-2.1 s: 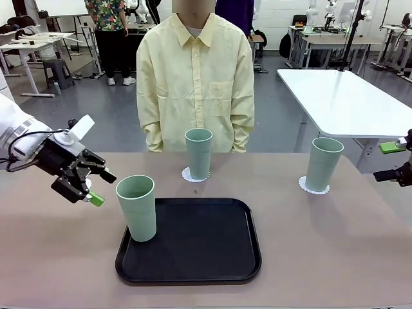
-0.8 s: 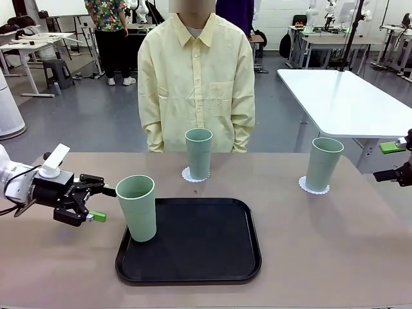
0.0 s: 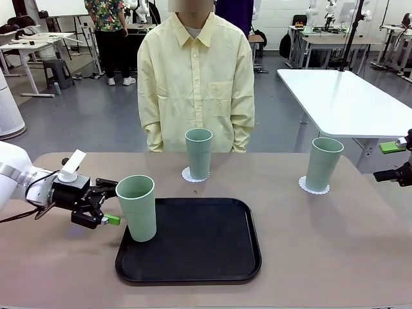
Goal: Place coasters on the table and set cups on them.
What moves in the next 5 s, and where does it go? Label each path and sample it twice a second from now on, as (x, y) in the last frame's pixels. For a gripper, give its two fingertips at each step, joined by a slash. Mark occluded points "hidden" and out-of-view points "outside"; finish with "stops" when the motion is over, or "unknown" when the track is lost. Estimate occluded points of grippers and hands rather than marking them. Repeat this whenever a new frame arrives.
light green cup: (138, 208) (138, 208) (138, 208) (139, 208) (140, 208) (141, 208) (141, 207) (133, 191) (119, 166) (105, 141) (70, 125)
robot's left gripper: (120, 222)/(131, 199) (126, 219)/(138, 195) (127, 224)/(140, 201) (132, 227)/(145, 204) (139, 230)/(152, 206) (149, 226)/(157, 210) (147, 228)/(157, 208) (144, 221)/(154, 201) (119, 155)/(127, 138) (113, 152)/(122, 135) (73, 141)/(80, 128)

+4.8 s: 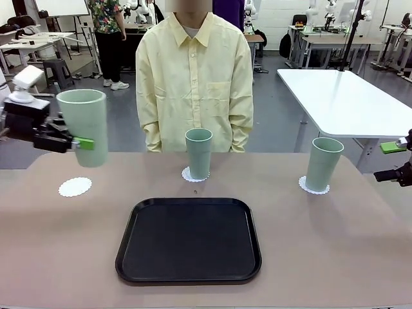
light green cup: (85, 127) (47, 122) (25, 124) (26, 124) (30, 127) (47, 142) (49, 151) (57, 159) (61, 162) (65, 165) (67, 166)
robot's left gripper: (96, 147)/(104, 132) (56, 138)/(62, 126) (36, 139)/(41, 126) (40, 137)/(42, 125) (40, 139)/(43, 127) (57, 155)/(62, 145) (57, 163)/(64, 152) (65, 172)/(71, 160) (70, 175)/(77, 162) (72, 178)/(78, 164) (73, 180)/(80, 165)

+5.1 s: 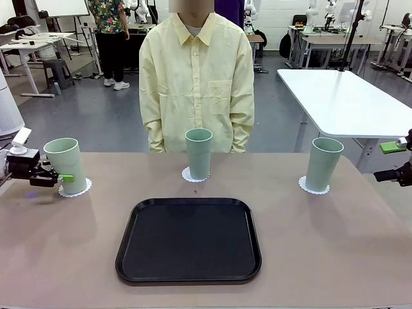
robot's left gripper: (72, 180)/(79, 165) (73, 181)/(80, 166) (73, 182)/(80, 166) (73, 181)/(80, 166) (72, 183)/(79, 167) (71, 183)/(78, 168) (70, 183)/(77, 168) (66, 184)/(74, 170) (53, 183)/(61, 168) (25, 169)/(33, 153) (4, 140)/(11, 125)

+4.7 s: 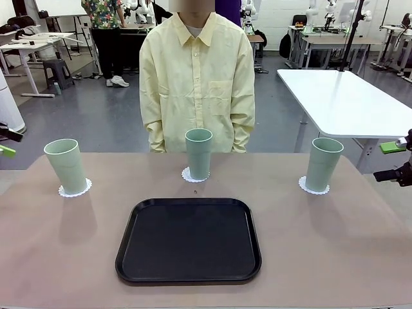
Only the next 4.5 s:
robot's left gripper: (16, 155)/(23, 139) (3, 137)/(7, 124) (36, 145)/(21, 135) (31, 141)/(18, 132) (32, 142)/(18, 133) (18, 166)/outside outside outside outside outside

